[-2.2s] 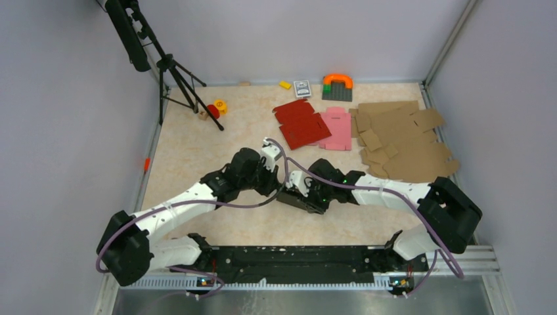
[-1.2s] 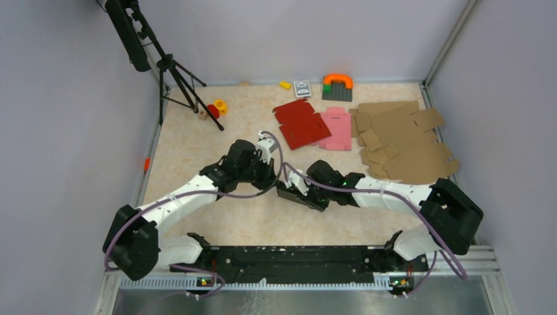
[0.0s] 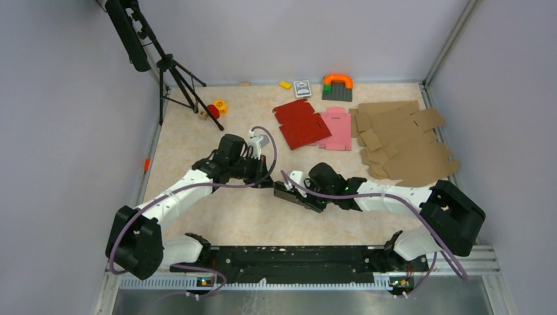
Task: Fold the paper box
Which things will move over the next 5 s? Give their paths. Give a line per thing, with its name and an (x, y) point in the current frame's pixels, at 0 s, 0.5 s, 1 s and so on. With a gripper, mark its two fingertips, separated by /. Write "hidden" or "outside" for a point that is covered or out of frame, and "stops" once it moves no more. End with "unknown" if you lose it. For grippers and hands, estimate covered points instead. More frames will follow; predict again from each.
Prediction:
robot's left gripper: (274, 185)/(274, 185) (261, 187)/(269, 190) (259, 187)/(274, 179) (272, 184)/(275, 181) (266, 191)/(274, 185) (271, 186)/(276, 182) (273, 188)/(273, 188) (263, 183)/(273, 178) (275, 188)/(275, 188) stops
robot's right gripper: (306, 205)/(307, 199) (306, 209)/(308, 203) (306, 209)/(307, 204) (306, 210)/(307, 204) (305, 210)/(307, 205) (305, 210)/(306, 204) (305, 210)/(307, 205) (304, 208)/(306, 202) (306, 208)/(308, 203) (298, 202)/(306, 187) (311, 176)/(312, 176)

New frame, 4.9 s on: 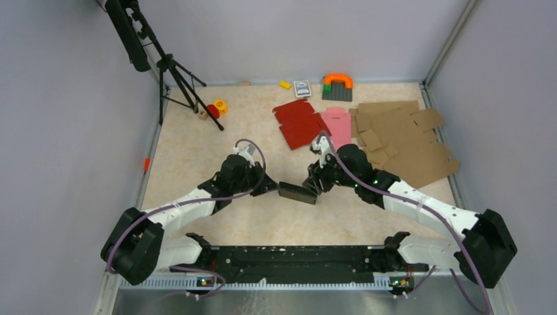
black paper box: (298, 193) (298, 191) (298, 189) (298, 188) (298, 186) (301, 186) (304, 188) (304, 188) (304, 186) (302, 187) (263, 187)
robot's left gripper: (278, 187)/(278, 186) (278, 185)/(279, 184) (279, 183)/(280, 182) (279, 181)/(280, 181) (280, 181)/(281, 181) (278, 189)/(279, 189) (278, 198)/(278, 198) (290, 204)/(290, 204) (293, 189)/(293, 189) (269, 185)/(269, 185) (238, 186)/(238, 186)
robot's right gripper: (304, 182)/(310, 175) (317, 192)/(317, 192) (312, 178)/(312, 178) (311, 186)/(311, 186) (297, 184)/(297, 184) (291, 177)/(291, 177) (305, 182)/(307, 182) (324, 172)/(325, 172) (314, 185)/(315, 185) (331, 187)/(331, 187) (318, 185)/(319, 185)

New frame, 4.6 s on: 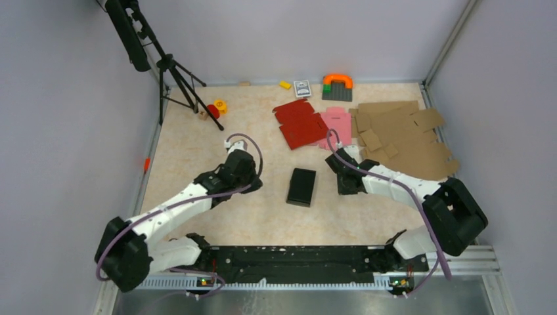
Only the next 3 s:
black paper box: (301, 187) (249, 187) (151, 189) stops
robot's left gripper: (261, 183)/(261, 183) (232, 187)/(232, 187) (229, 186)/(238, 184) (206, 169)/(231, 165) (185, 165)/(206, 158) (190, 153)/(213, 149) (190, 151)/(213, 147)
robot's right gripper: (347, 190)/(347, 190) (275, 175)/(276, 175) (328, 160)/(335, 160) (372, 151)/(396, 159) (375, 154)/(400, 158) (375, 147)/(400, 150) (373, 149)/(398, 151)

